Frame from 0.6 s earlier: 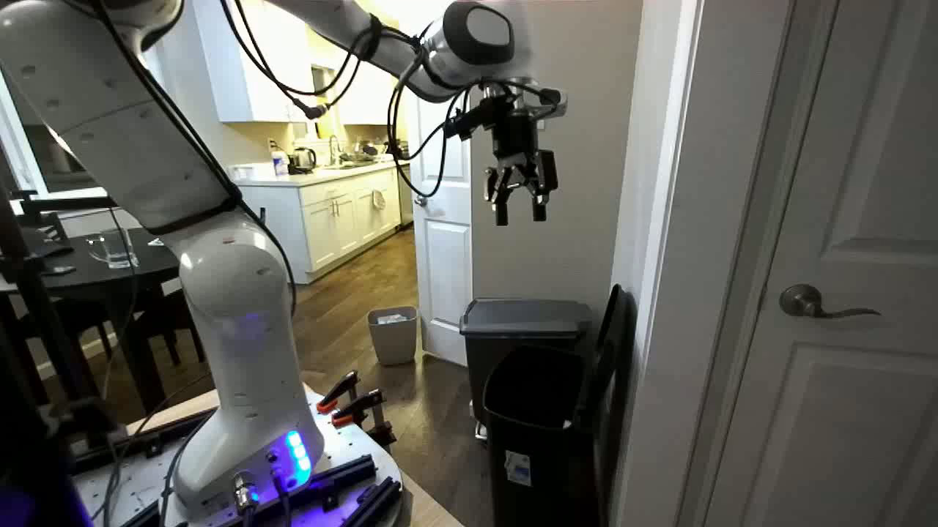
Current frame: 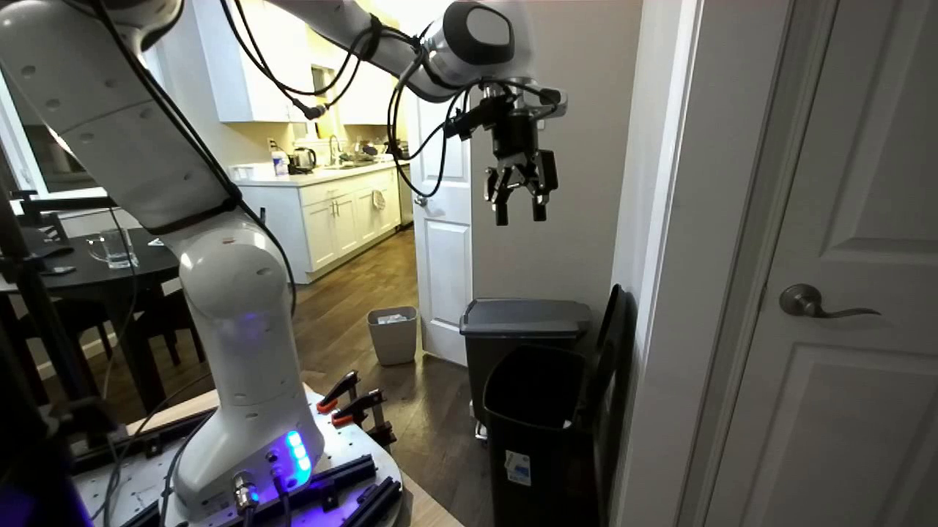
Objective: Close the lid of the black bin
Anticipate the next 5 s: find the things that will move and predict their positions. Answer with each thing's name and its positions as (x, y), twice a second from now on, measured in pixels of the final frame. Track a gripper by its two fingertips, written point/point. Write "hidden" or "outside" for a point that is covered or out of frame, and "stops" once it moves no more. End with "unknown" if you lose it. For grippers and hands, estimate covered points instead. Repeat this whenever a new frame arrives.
black robot gripper: (503, 224)/(539, 220) (539, 218)/(577, 213) (575, 212)/(614, 206) (580, 220)/(619, 216) (585, 227)/(623, 225) (590, 233)/(629, 232) (599, 255)/(636, 255) (596, 263)/(631, 264) (595, 268)/(628, 270) (595, 273)/(627, 275) (595, 278)/(626, 280)

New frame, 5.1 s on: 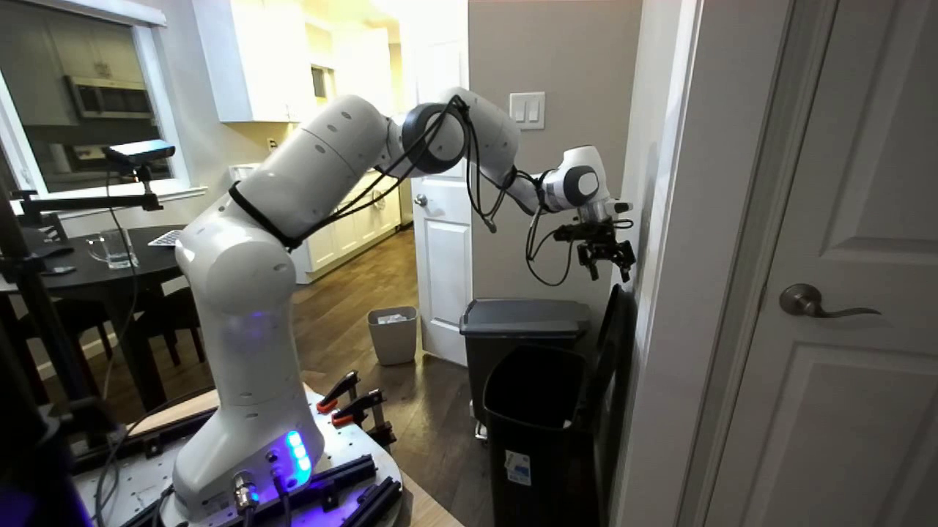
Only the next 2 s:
black bin lid: (602, 357) (602, 357) (601, 357) (581, 356) (558, 357)
black robot gripper: (595, 280)/(626, 281) (594, 286)/(625, 288) (594, 293)/(624, 294) (571, 278)/(596, 289) (548, 265)/(566, 284)

